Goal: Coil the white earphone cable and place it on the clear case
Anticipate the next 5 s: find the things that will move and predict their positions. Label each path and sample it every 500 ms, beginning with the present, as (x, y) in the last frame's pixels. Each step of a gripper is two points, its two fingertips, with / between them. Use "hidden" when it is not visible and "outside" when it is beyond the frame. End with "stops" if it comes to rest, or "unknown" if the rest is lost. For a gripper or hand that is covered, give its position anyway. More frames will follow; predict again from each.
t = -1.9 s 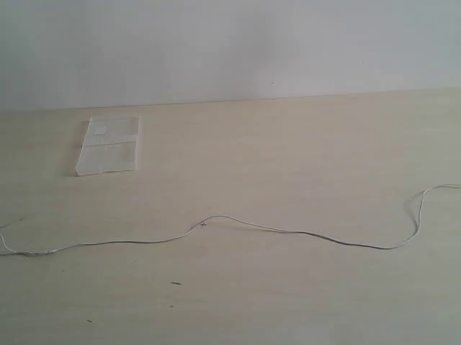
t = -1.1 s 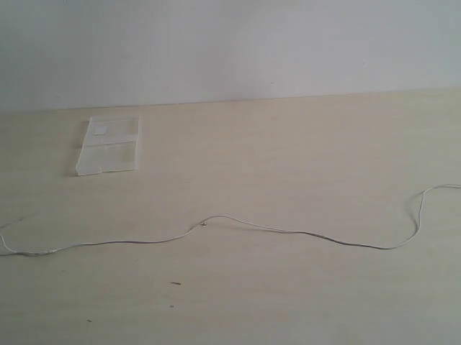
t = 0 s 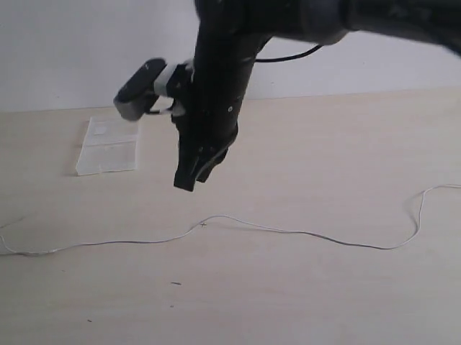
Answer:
white earphone cable: (228, 229) (228, 229) (228, 229) (228, 229) (228, 229) (228, 229) (228, 231) (218, 205) (182, 149) (256, 148) (126, 128)
robot's right gripper: (194, 175)/(194, 175) (195, 218)/(202, 192) (193, 224)/(199, 198) (196, 233)/(201, 207) (197, 239)/(201, 213) (192, 245)/(196, 219) (196, 238)/(196, 237) (174, 188)/(174, 187) outside outside outside

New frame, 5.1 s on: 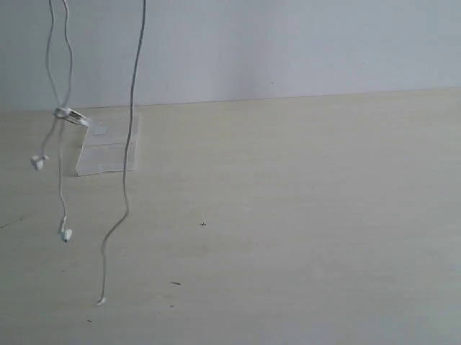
white earphone cable: (88, 122) (170, 135) (252, 147) (218, 145) (184, 143) (150, 140) (129, 131) (107, 122) (120, 140) (107, 129) (225, 137)
robot's left gripper: outside outside outside outside outside (85, 140)/(85, 141) (115, 134)/(128, 144) (139, 122)/(158, 153) (160, 130)/(161, 130) (155, 110)/(159, 114) (145, 69)/(167, 82)

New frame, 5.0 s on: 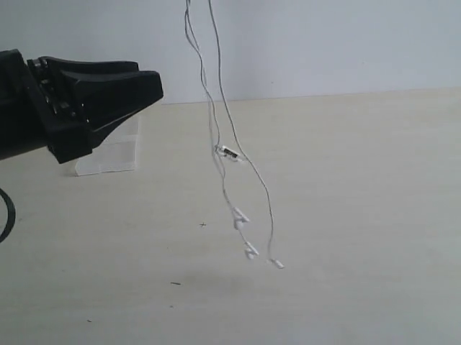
white earphone cable: (225, 137) (170, 129) (161, 126) (151, 123) (138, 111) (121, 93) (104, 75) (42, 126) (40, 126) (13, 133) (18, 115)
robot's left gripper: (145, 69)/(167, 82) (164, 88)/(189, 101) (182, 92)/(183, 92) (175, 87)/(201, 102) (182, 88)/(187, 90) (178, 89)/(179, 90) outside outside outside outside outside
robot's right gripper: outside outside outside outside outside outside outside (161, 186)/(187, 165) (130, 203)/(172, 159) (12, 128)/(88, 84) outside/(36, 63)

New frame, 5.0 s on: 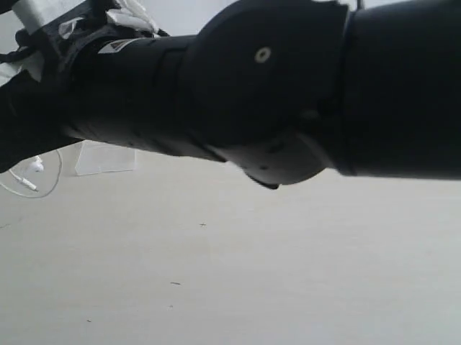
white earphone cable: (18, 115) (16, 119) (10, 120) (11, 119) (13, 117) (11, 120) (9, 121) (12, 122) (7, 126) (4, 137) (25, 129)
robot's right gripper: outside/(36, 63) outside/(6, 73) outside outside outside outside outside outside outside outside outside

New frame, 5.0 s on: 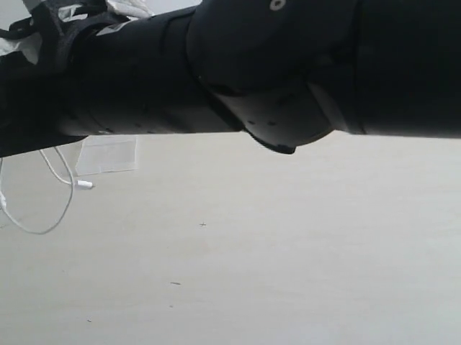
white earphone cable: (25, 129) (32, 133) (33, 126) (35, 119) (40, 117) (45, 115) (40, 124) (45, 117) (94, 105) (137, 99) (128, 101)
robot's left gripper: outside outside outside outside outside outside outside outside outside (34, 115)/(35, 115) (97, 150)/(98, 150)
robot's right gripper: outside outside outside/(2, 100) outside/(12, 96) outside/(14, 91) outside outside outside (20, 99)/(22, 98) (129, 50)/(131, 49) (119, 25)/(121, 25)

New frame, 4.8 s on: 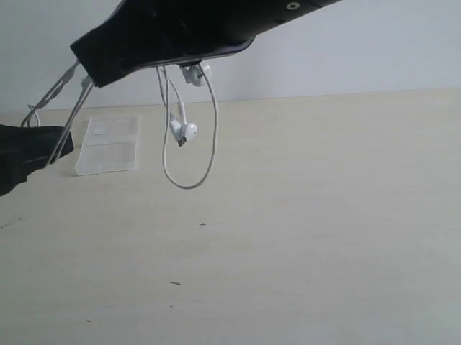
white earphone cable: (133, 104) (119, 97) (132, 115) (202, 114) (217, 121) (156, 121) (87, 106) (93, 105) (103, 103) (110, 110) (112, 116)
robot's left gripper: (76, 147)/(77, 147) (105, 137)/(105, 137) (104, 125)/(107, 126) (97, 137)/(123, 152) (66, 153)/(71, 154) outside outside outside outside outside outside
robot's right gripper: (121, 32)/(123, 31) (109, 38)/(111, 37) (135, 86)/(136, 85) (186, 89)/(187, 88) (225, 83)/(226, 82) (113, 100)/(114, 99) (70, 76)/(71, 76) (96, 77)/(97, 77) (100, 73)/(101, 73) (108, 89)/(109, 89) (109, 91)/(110, 91)

